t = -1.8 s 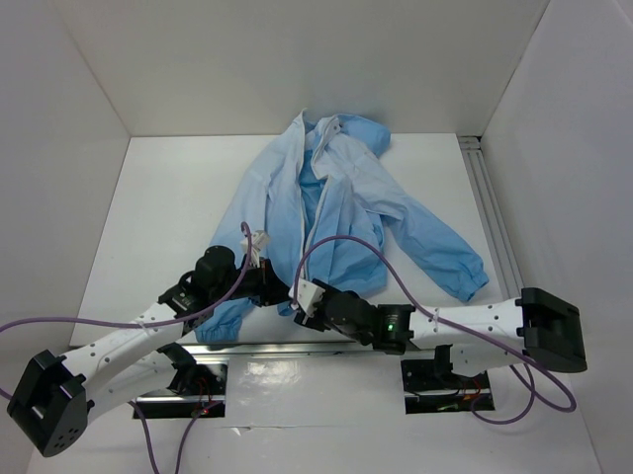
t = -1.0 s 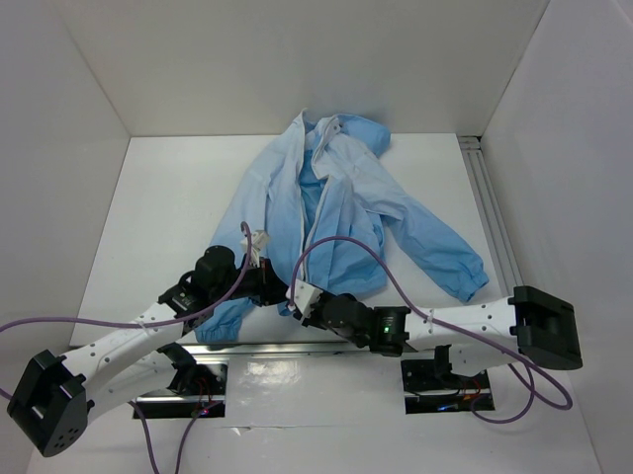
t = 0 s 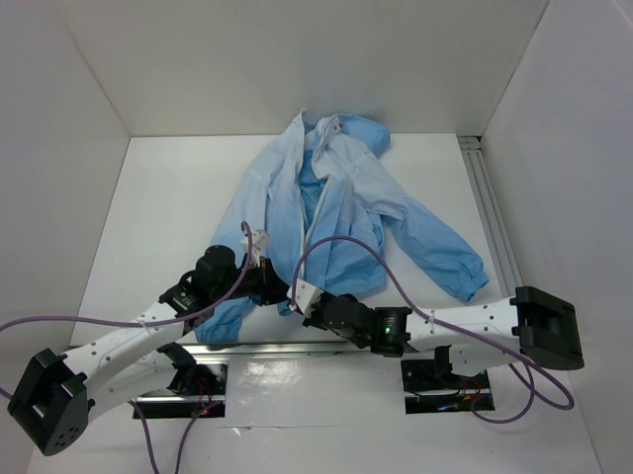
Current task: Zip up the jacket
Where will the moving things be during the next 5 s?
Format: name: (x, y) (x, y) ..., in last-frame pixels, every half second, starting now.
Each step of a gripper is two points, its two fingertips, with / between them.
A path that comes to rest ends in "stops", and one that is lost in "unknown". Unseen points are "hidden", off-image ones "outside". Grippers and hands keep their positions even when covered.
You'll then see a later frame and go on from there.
robot's right gripper: (303, 297)/(303, 297) (305, 294)/(305, 294) (305, 287)/(305, 287) (303, 282)/(303, 282) (306, 263)/(306, 263) (321, 177)/(321, 177) (309, 232)/(312, 225) (310, 278)/(310, 267) (300, 283)/(299, 272) (298, 277)/(298, 277) (298, 278)/(298, 278)

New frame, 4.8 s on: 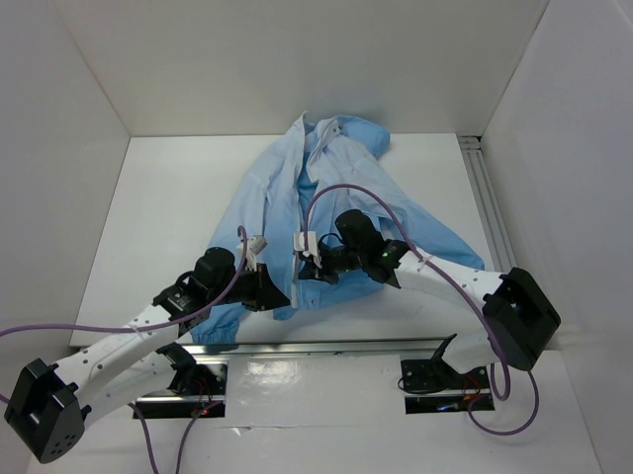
robot's left gripper: (288, 300)/(289, 300) (288, 300)/(289, 300) (288, 299)/(288, 299) (288, 299)/(288, 299) (281, 296)/(282, 296) (263, 292)/(275, 286) (277, 305)/(287, 292) (283, 292)/(292, 281) (279, 273)/(288, 267) (278, 273)/(280, 272) (266, 275)/(268, 274)
robot's right gripper: (298, 278)/(298, 278) (295, 278)/(295, 277) (292, 280)/(292, 280) (291, 281)/(291, 281) (293, 276)/(293, 276) (285, 265)/(285, 265) (286, 261)/(286, 261) (284, 255)/(284, 255) (280, 251)/(280, 251) (279, 252)/(279, 252) (278, 244)/(278, 244)

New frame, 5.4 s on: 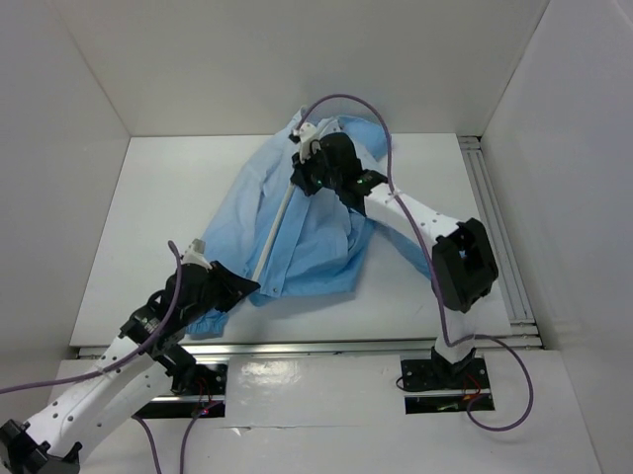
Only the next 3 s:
light blue jacket: (315, 225) (314, 228) (322, 242) (335, 234) (332, 227) (323, 222) (315, 218)
robot's left gripper: (256, 286)/(258, 285) (239, 282)/(240, 281) (232, 307)/(233, 306) (232, 282)/(234, 281) (193, 204)/(195, 202) (159, 191)/(184, 170) (209, 216)/(237, 208)
robot's right gripper: (292, 179)/(292, 179) (317, 144)/(317, 144) (364, 127)/(364, 127) (387, 119)/(387, 119) (420, 111)/(420, 111) (412, 169)/(436, 172) (413, 177)/(447, 186)

